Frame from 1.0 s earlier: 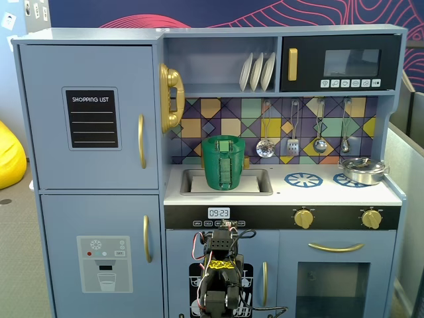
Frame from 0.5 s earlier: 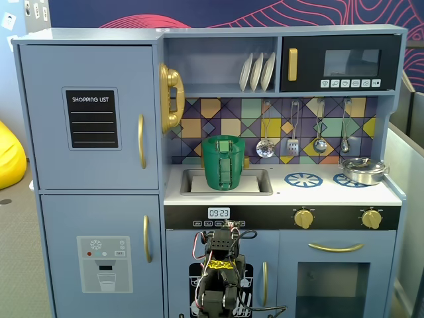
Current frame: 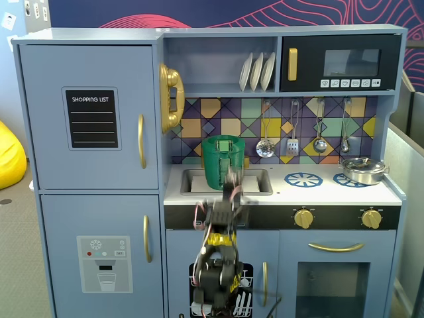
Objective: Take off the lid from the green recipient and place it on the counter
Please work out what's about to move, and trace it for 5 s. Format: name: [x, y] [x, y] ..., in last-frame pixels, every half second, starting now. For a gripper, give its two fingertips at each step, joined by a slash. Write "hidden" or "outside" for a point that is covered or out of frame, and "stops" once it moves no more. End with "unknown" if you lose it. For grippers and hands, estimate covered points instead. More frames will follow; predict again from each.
green plastic lid: [223, 144] [223, 144] [223, 144] [223, 139] [223, 131] [283, 127] [303, 162] [303, 176] [301, 181] [300, 185] [300, 185]
black robot gripper: [225, 209]/[237, 211] [215, 150]/[235, 150] [217, 147]/[233, 147] [217, 142]/[231, 142] [216, 133]/[229, 133] [268, 131]/[281, 132] [288, 161]/[300, 164] [285, 165]/[298, 168] [279, 160]/[293, 163] [259, 153]/[274, 156] [225, 204]/[235, 205]

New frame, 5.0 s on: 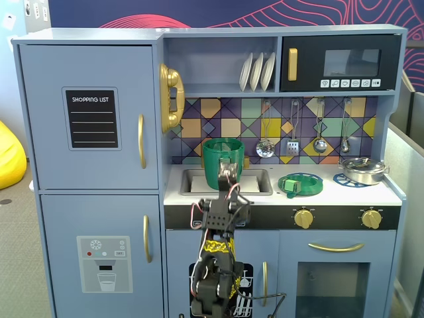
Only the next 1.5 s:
black robot gripper: [225, 204]/[235, 205] [222, 242]/[228, 242] [221, 250]/[227, 250] [221, 257]/[227, 257]

